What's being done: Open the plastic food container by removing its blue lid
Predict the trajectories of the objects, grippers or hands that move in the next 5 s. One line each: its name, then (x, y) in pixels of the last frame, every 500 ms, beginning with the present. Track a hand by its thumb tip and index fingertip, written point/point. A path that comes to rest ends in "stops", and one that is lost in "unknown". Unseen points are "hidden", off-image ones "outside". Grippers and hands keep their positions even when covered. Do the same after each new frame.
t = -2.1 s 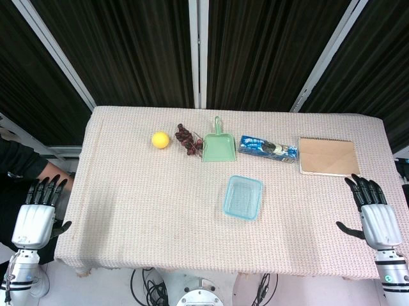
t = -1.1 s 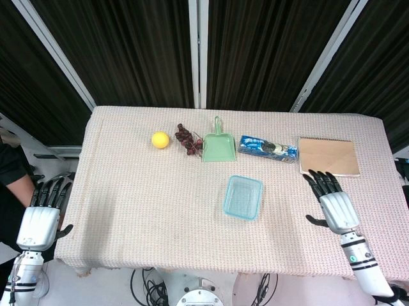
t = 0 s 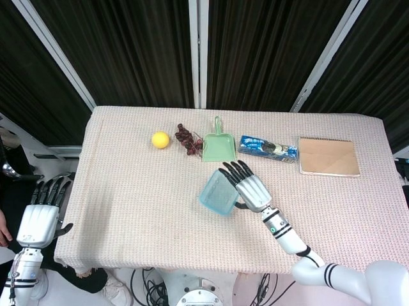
blue plastic lid: (222, 193) (206, 187) (201, 185) (201, 185) (193, 182) (187, 180) (187, 180) (187, 180) (188, 180) (190, 182) (196, 186)
clear plastic food container: (221, 194) (205, 189) (201, 187) (201, 187) (193, 184) (187, 182) (187, 182) (187, 182) (188, 182) (190, 184) (196, 188)
left robot hand: (72, 224)/(70, 182) (73, 224)/(71, 181) (75, 224)/(75, 181) (79, 223)/(79, 180) (81, 223)/(83, 180) (111, 211)/(125, 172) (150, 198)/(175, 164) (171, 193)/(198, 162) (170, 195)/(195, 164) (174, 196)/(196, 165) (182, 200)/(200, 168)
right robot hand: (235, 203)/(219, 169) (203, 203)/(183, 171) (206, 200)/(186, 167) (233, 196)/(215, 161) (212, 193)/(193, 160) (235, 189)/(221, 153) (269, 190)/(262, 149) (279, 197)/(273, 156) (278, 199)/(272, 158) (265, 204)/(256, 168) (230, 210)/(224, 188)

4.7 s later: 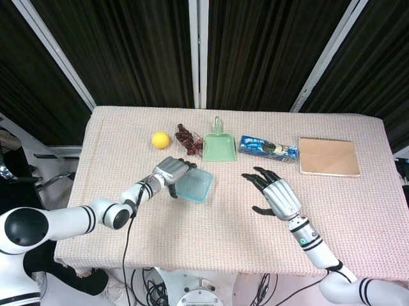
blue plastic lid: (191, 184) (199, 187) (200, 188) (201, 189) (200, 189) (200, 188) (200, 189) (200, 190) (200, 189) (201, 187) (210, 180)
clear plastic food container: (191, 185) (199, 189) (200, 190) (201, 191) (200, 191) (200, 191) stops
left robot hand: (176, 197)/(196, 166) (186, 203)/(203, 169) (187, 204)/(204, 170) (188, 204)/(205, 171) (188, 204)/(205, 171) (188, 204)/(204, 171) (189, 206)/(206, 173) (189, 208)/(207, 175) (188, 206)/(207, 171) (185, 200)/(204, 164) (171, 189)/(186, 150)
right robot hand: (252, 207)/(242, 175) (215, 212)/(212, 198) (213, 211)/(210, 198) (211, 210)/(208, 197) (211, 208)/(208, 194) (211, 207)/(209, 192) (208, 204)/(206, 193) (206, 203)/(201, 194) (205, 202)/(201, 194) (208, 200)/(206, 194) (217, 194)/(217, 189)

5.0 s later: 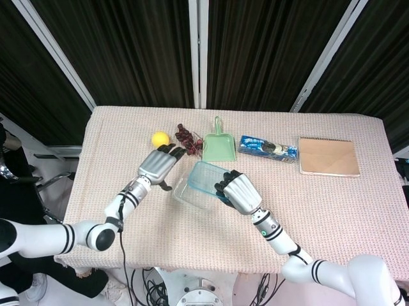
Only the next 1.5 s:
blue plastic lid: (210, 180) (250, 171) (264, 180) (266, 185)
left robot hand: (171, 189)/(186, 150) (131, 179)/(136, 135) (107, 185)/(107, 140) (71, 192)/(63, 147)
right robot hand: (217, 194)/(217, 189) (254, 183)/(254, 178) (267, 193)/(259, 165) (299, 199)/(299, 160)

